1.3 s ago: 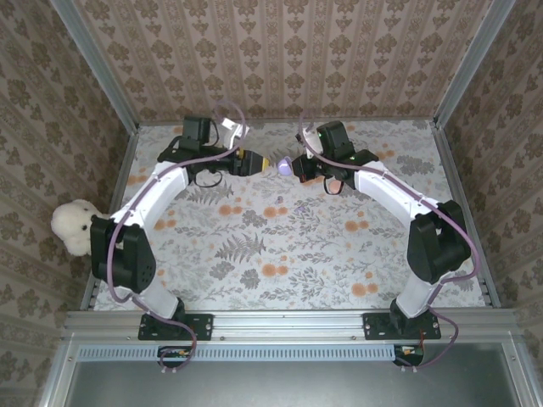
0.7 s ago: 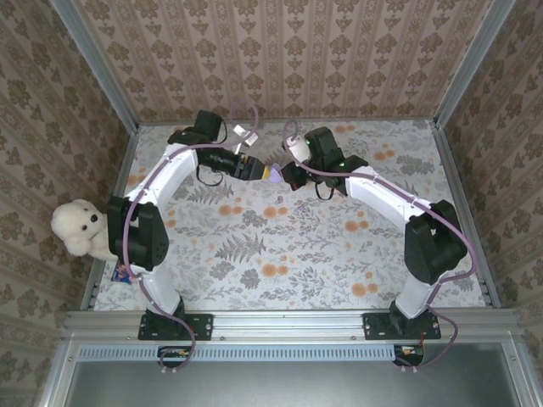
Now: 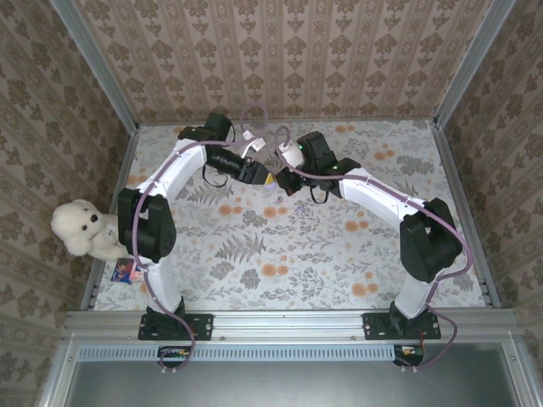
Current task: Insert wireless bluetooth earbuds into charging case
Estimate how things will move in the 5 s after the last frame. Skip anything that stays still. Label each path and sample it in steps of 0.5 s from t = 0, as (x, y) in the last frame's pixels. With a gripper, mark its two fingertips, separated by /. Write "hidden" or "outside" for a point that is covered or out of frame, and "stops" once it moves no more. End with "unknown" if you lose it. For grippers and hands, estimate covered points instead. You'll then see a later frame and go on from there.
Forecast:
purple earbud charging case: (271, 181) (271, 181) (271, 181) (270, 181) (267, 180) (260, 174) (249, 159) (234, 156) (233, 152) (237, 152) (237, 151)
robot's left gripper: (266, 180)/(273, 181) (267, 181)/(271, 182) (267, 182)/(272, 183) (268, 183)/(271, 184) (266, 186)/(268, 186) (258, 177)/(260, 177) (247, 160)/(250, 162) (232, 158)/(236, 161) (232, 155)/(236, 157) (238, 155)/(242, 157) (238, 155)/(242, 157)
robot's right gripper: (278, 177)/(279, 177) (277, 177)/(278, 176) (277, 177)/(278, 176) (277, 177)/(278, 176) (277, 178)/(286, 173) (287, 168)/(300, 164) (291, 189)/(306, 192) (281, 184)/(295, 190) (282, 187)/(296, 193) (280, 192)/(293, 198) (278, 193)/(290, 199)

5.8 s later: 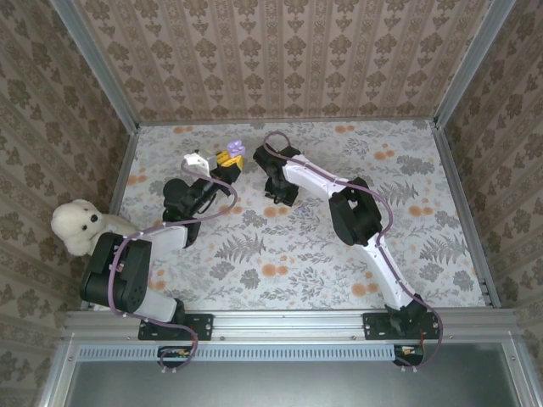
robot's right gripper: (277, 197)/(287, 202) (279, 199)/(285, 200) (275, 205)/(282, 204) (276, 207)/(285, 206) (277, 205)/(286, 206) (278, 206)/(284, 206) (277, 210)/(282, 209) (274, 219)/(283, 216) (273, 216)/(284, 215) (273, 212)/(283, 213) (274, 216)/(284, 217)

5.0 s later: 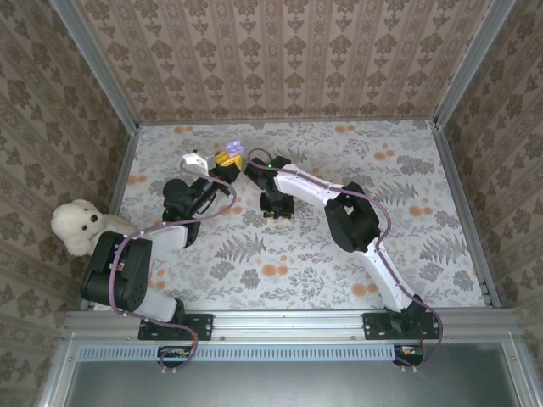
purple earbud charging case: (234, 149) (234, 149) (234, 149) (234, 148) (234, 148) (234, 148) (233, 148) (233, 148) (234, 156) (240, 164) (261, 167)
robot's left gripper: (234, 152)/(238, 154) (234, 152)/(238, 154) (234, 152)/(238, 154) (235, 151)/(238, 153) (235, 151)/(238, 153) (235, 151)/(238, 153) (234, 150)/(238, 152) (234, 150)/(238, 152) (234, 157)/(238, 160) (240, 167)/(243, 170) (267, 172)/(270, 175)
robot's right gripper: (274, 216)/(284, 217) (273, 214)/(283, 214) (274, 214)/(282, 215) (275, 215)/(281, 215) (276, 215)/(281, 215) (275, 221)/(280, 220) (281, 219)/(286, 217) (285, 209)/(290, 207) (290, 201)/(296, 199) (294, 182)/(300, 181) (286, 156)/(294, 154)

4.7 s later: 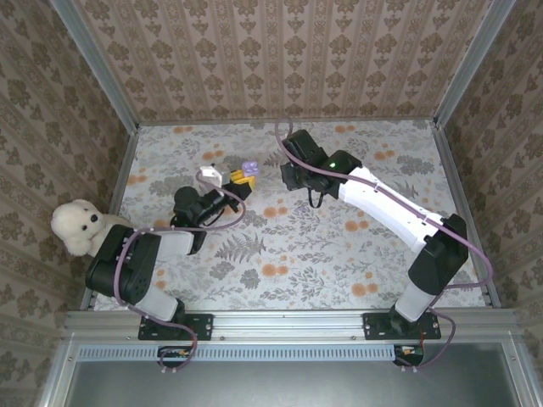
purple earbud charging case: (249, 169) (268, 165) (279, 162) (280, 161) stops
robot's left gripper: (250, 172)/(253, 175) (276, 172)/(279, 175) (281, 163)/(283, 167) (282, 163)/(284, 167) stops
robot's right gripper: (291, 172)/(298, 170) (284, 151)/(291, 149) (280, 148)/(288, 146) (282, 151)/(289, 148) (283, 151)/(290, 149) (280, 153)/(287, 151) (283, 150)/(290, 148) stops

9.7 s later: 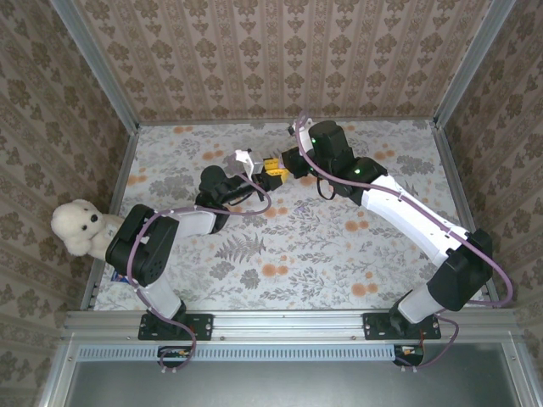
purple earbud charging case: (285, 162) (285, 162) (284, 162) (284, 160) (283, 158) (276, 155) (261, 154) (255, 153) stops
small purple earbud: hidden hidden hidden hidden (286, 158) (280, 156) (265, 155) (258, 154) stops
robot's left gripper: (286, 163)/(288, 167) (286, 163)/(288, 167) (286, 163)/(288, 167) (286, 161)/(288, 165) (285, 160)/(288, 165) (275, 157)/(278, 161) (258, 155)/(262, 159) (253, 154)/(256, 157) stops
robot's right gripper: (287, 152)/(292, 149) (284, 154)/(290, 151) (282, 157)/(288, 154) (278, 157)/(294, 149) (299, 130)/(318, 131) (316, 177)/(332, 184) (299, 193)/(316, 200) (298, 204)/(315, 208) (301, 212)/(317, 215) (295, 207)/(312, 207) (291, 201)/(308, 198)

